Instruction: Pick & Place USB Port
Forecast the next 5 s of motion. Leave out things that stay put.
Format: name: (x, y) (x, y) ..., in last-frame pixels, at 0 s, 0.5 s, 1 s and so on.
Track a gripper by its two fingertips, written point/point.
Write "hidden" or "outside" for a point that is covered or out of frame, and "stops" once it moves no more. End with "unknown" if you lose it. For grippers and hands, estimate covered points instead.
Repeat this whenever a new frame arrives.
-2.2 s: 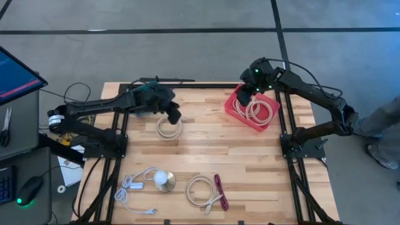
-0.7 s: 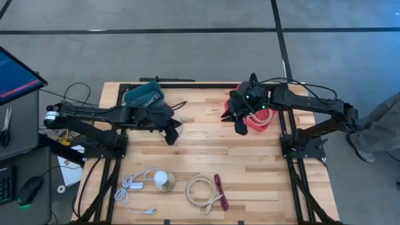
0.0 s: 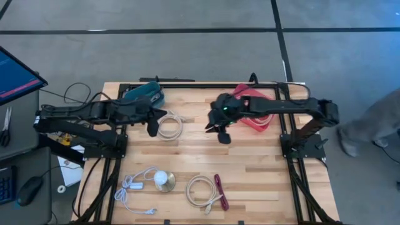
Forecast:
robot's left gripper: (167, 112)/(167, 112) (161, 112)/(161, 112) (154, 108)/(154, 108) (151, 117)/(151, 117) (158, 124)/(158, 124) (163, 124)/(163, 125) (164, 122)/(164, 123) (164, 122)/(164, 122) (164, 122)/(164, 122) (165, 121)/(165, 122) (169, 128)/(169, 128)
robot's right gripper: (206, 132)/(205, 129) (190, 139)/(187, 132) (184, 142)/(180, 134) (179, 128)/(178, 121) (188, 122)/(187, 117) (193, 129)/(192, 125) (206, 120)/(205, 117) (219, 114)/(219, 111) (227, 96)/(227, 92) stops

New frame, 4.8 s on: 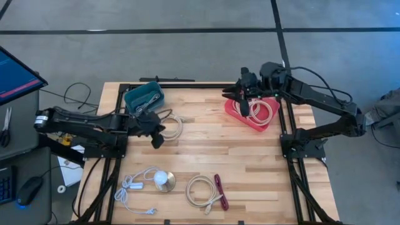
coiled beige cable: (169, 127) (169, 127) (169, 127) (169, 127) (170, 128) (171, 131) (171, 132) (171, 132) (171, 135) (171, 140) (171, 141)
robot's left gripper: (166, 127)/(166, 127) (172, 131)/(172, 132) (172, 134)/(173, 137) (171, 133)/(172, 135) (170, 134)/(171, 137) (172, 137)/(173, 140) (175, 137)/(175, 140) (175, 140)/(175, 142) (171, 139)/(172, 141) (169, 146)/(170, 148) (170, 146)/(171, 149)
robot's right gripper: (223, 94)/(223, 91) (233, 95)/(233, 92) (242, 91)/(243, 88) (245, 91)/(246, 88) (245, 92)/(246, 88) (245, 91)/(246, 88) (243, 91)/(244, 87) (246, 91)/(247, 88) stops

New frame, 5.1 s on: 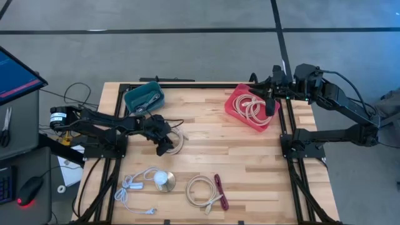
coiled beige cable: (171, 141) (171, 141) (171, 141) (171, 141) (171, 141) (172, 142) (180, 133) (196, 109) (216, 100) (229, 92) (229, 91)
robot's left gripper: (173, 144)/(174, 148) (181, 135)/(183, 138) (184, 131)/(186, 134) (161, 125)/(164, 128) (159, 131)/(164, 138) (166, 133)/(169, 136) (172, 129)/(172, 130) (189, 101)/(189, 101) (209, 91)/(210, 92) (222, 82)/(222, 83) (222, 81)/(223, 82)
robot's right gripper: (249, 90)/(250, 87) (250, 91)/(250, 88) (254, 90)/(255, 87) (255, 87)/(256, 84) (255, 87)/(256, 84) (255, 87)/(256, 84) (255, 87)/(256, 84) (258, 86)/(259, 83) (260, 85)/(262, 82) (262, 85)/(263, 83) (248, 95)/(252, 91)

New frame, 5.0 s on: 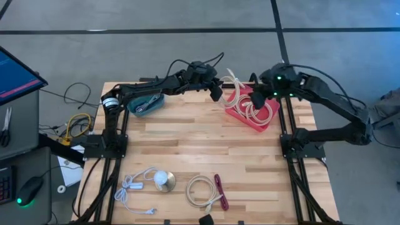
coiled beige cable: (229, 91) (229, 89) (229, 88) (236, 80) (243, 92) (246, 101) (247, 103) stops
robot's left gripper: (222, 81)/(223, 82) (222, 80)/(222, 81) (222, 80)/(222, 80) (217, 72)/(221, 77) (196, 71)/(201, 77) (170, 71)/(175, 75) (163, 75)/(168, 78) stops
robot's right gripper: (248, 95)/(252, 91) (232, 97)/(237, 92) (236, 92)/(236, 92) (244, 87)/(244, 87) (255, 94)/(255, 94) (249, 105)/(249, 105) (251, 106)/(253, 104) (255, 93)/(258, 90) (258, 93)/(259, 90) (250, 96)/(251, 94) (248, 116)/(249, 114)

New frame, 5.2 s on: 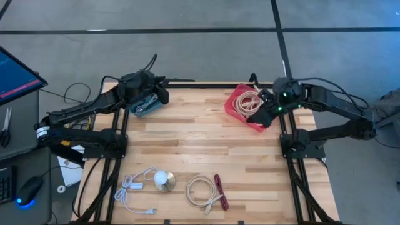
bundled maroon cable: (221, 193) (221, 193) (221, 193) (221, 193) (221, 193) (221, 193) (221, 193) (221, 178) (220, 154) (214, 133) (207, 116)
robot's left gripper: (165, 77)/(169, 80) (164, 83)/(167, 86) (166, 86)/(169, 89) (166, 86)/(169, 89) (166, 86)/(169, 89) (166, 86)/(169, 89) (166, 86)/(169, 89) (166, 86)/(169, 89) (166, 86)/(169, 89) (170, 89)/(173, 93) (178, 91)/(179, 95)
robot's right gripper: (247, 121)/(248, 120) (229, 144)/(231, 142) (225, 173)/(228, 172) (222, 188)/(225, 187) (218, 190)/(225, 187) (218, 190)/(222, 188) (219, 191)/(220, 190) (220, 176)/(220, 176) (219, 152)/(219, 152) (215, 130)/(215, 130) (206, 113)/(206, 113)

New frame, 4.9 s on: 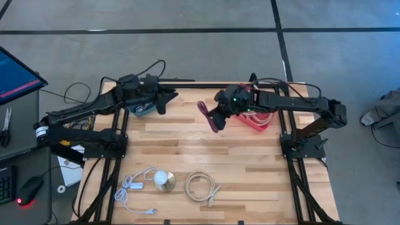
bundled maroon cable: (208, 117) (206, 113) (204, 110) (202, 106) (203, 106) (199, 103) (176, 94) (151, 91) (146, 96) (143, 101) (143, 102)
robot's left gripper: (176, 90)/(178, 93) (191, 94)/(193, 98) (194, 96)/(195, 99) (194, 94)/(195, 97) (195, 94)/(195, 95) (194, 93)/(194, 93) (169, 85)/(169, 85) (146, 81)/(146, 81) (141, 84)/(141, 84) (140, 95)/(140, 95) (140, 93)/(143, 94)
robot's right gripper: (207, 115)/(207, 115) (205, 104)/(205, 104) (204, 106)/(204, 106) (203, 105)/(203, 105) (203, 105)/(203, 105) (203, 104)/(204, 102) (214, 98)/(214, 96) (215, 92)/(216, 91) (216, 88)/(217, 87) stops

